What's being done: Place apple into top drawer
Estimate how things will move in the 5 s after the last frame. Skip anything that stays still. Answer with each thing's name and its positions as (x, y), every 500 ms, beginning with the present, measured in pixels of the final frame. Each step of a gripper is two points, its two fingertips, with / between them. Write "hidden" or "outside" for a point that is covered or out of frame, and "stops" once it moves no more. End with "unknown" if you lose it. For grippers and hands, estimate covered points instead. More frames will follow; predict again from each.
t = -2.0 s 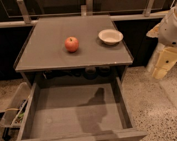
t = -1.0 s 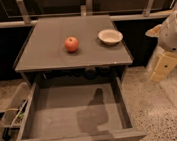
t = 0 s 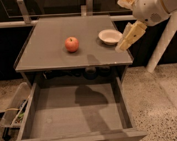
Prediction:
robot gripper with yellow fingers: (118, 50)/(118, 2) (114, 50)/(114, 2) (104, 52)/(104, 11) (94, 54)/(96, 20) (88, 57)/(91, 26) (82, 58)/(85, 31) (76, 57)/(77, 31) (73, 56)/(76, 31) (71, 54)/(73, 34) (70, 51)/(71, 38) (70, 50)/(71, 38)

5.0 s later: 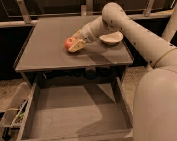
red apple: (72, 45) (74, 45) (76, 46) (88, 51) (101, 61) (104, 76) (105, 80) (101, 84) (97, 90) (93, 96) (91, 99)
robot gripper with yellow fingers: (70, 50)/(71, 38) (73, 51)/(73, 38) (75, 53)/(75, 38) (87, 60)/(87, 42) (99, 71)/(101, 51) (101, 85)/(103, 66) (101, 89)/(104, 70) (98, 92)/(101, 74) (94, 98)/(98, 82) (90, 103)/(94, 88) (88, 106)/(92, 91)

